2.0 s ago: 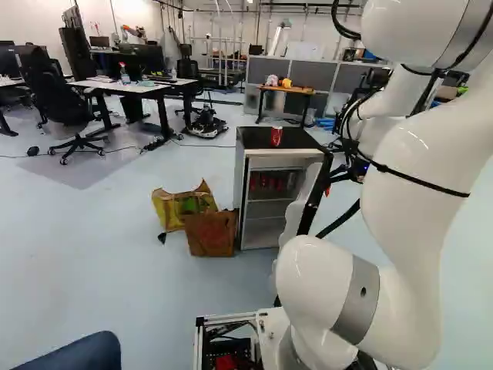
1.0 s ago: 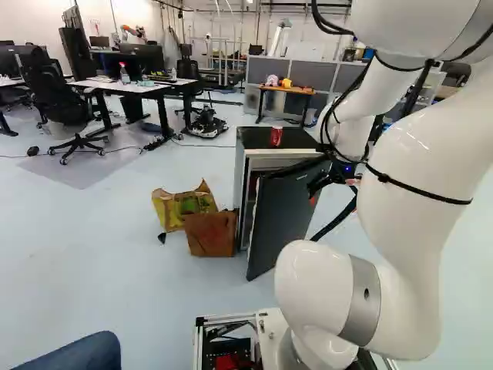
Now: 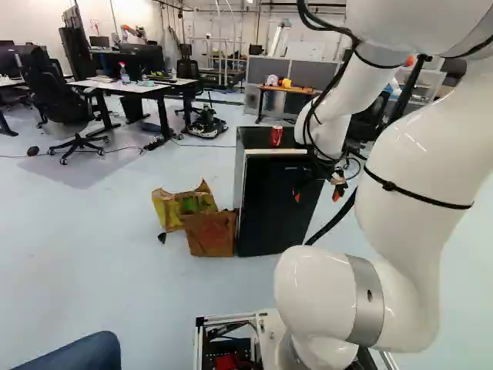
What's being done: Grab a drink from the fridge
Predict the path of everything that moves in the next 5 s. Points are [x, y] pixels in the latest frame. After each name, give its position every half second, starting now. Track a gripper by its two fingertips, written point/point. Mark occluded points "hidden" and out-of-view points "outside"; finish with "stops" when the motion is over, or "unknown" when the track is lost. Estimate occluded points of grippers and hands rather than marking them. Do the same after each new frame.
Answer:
robot's right gripper: [298, 199]/[332, 200] [289, 195]/[322, 195] [280, 191]/[313, 192] [276, 187]/[308, 189] [274, 186]/[304, 188] [272, 181]/[300, 183] [270, 177]/[298, 179] [269, 173]/[296, 175] [268, 171]/[295, 172] stops

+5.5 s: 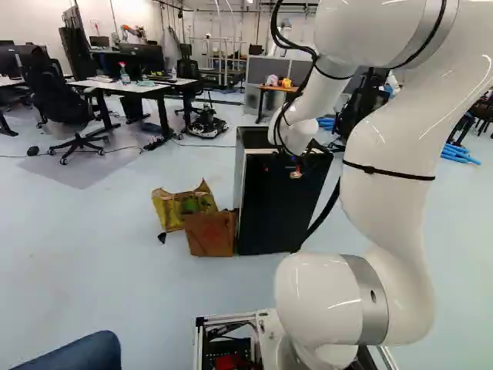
robot's right gripper: [267, 168]/[294, 170] [267, 173]/[294, 175] [265, 175]/[294, 177] [263, 170]/[292, 171] [262, 159]/[291, 160] [262, 147]/[290, 147] [262, 137]/[289, 137] [262, 135]/[289, 136] [265, 134]/[290, 135] stops

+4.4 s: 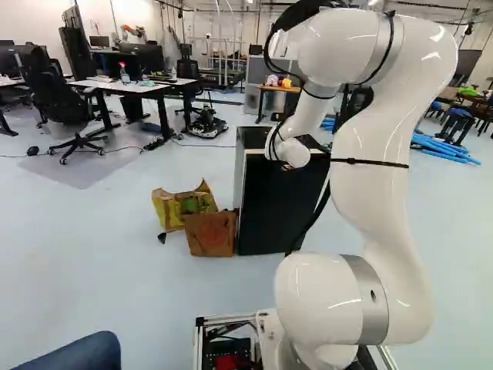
robot's right gripper: [266, 133]/[291, 135] [265, 132]/[290, 134] [267, 132]/[288, 133] [272, 132]/[282, 132] [273, 125]/[283, 126] [274, 121]/[284, 121] [273, 121]/[283, 122] [271, 124]/[282, 124] [268, 129]/[279, 130] [265, 141]/[276, 141] [263, 154]/[275, 154]

